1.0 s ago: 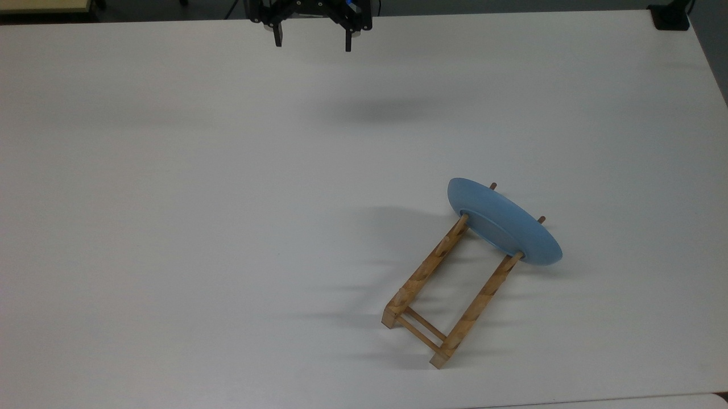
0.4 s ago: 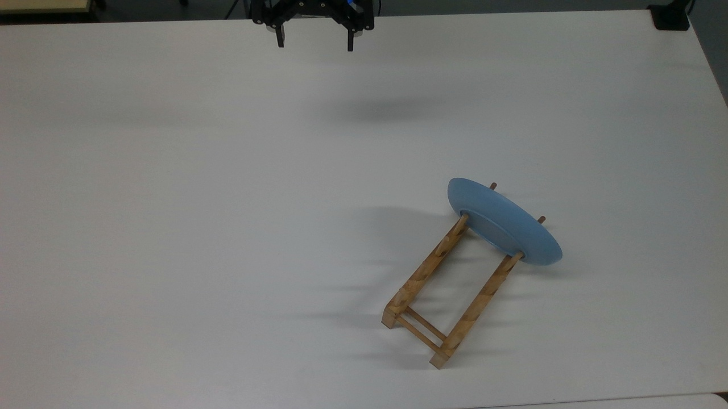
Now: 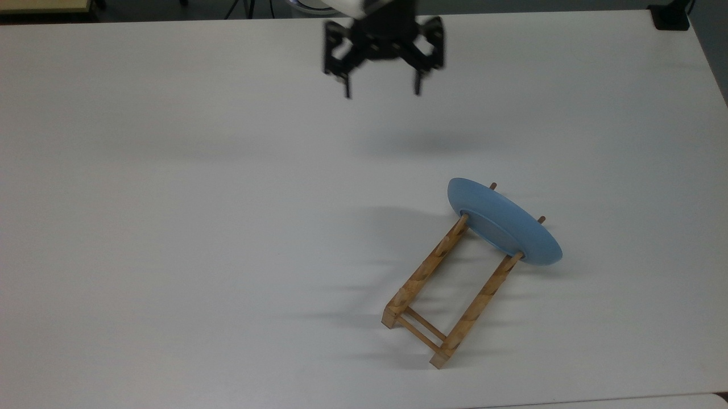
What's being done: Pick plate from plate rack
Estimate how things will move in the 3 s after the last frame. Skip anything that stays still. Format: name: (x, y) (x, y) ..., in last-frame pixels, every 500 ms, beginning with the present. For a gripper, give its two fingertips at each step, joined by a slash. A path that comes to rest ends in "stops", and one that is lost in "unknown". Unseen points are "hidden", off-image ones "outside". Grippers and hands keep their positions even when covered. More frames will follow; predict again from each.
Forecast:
blue plate: (505, 222) (505, 222) (505, 222) (512, 218) (492, 203) (412, 166) (366, 134)
gripper: (349, 92)/(412, 91) (421, 166)/(475, 170) (447, 189)/(473, 191) (453, 194)/(457, 194) (432, 165)/(436, 166) (338, 138)/(342, 138) (291, 125)/(294, 123)

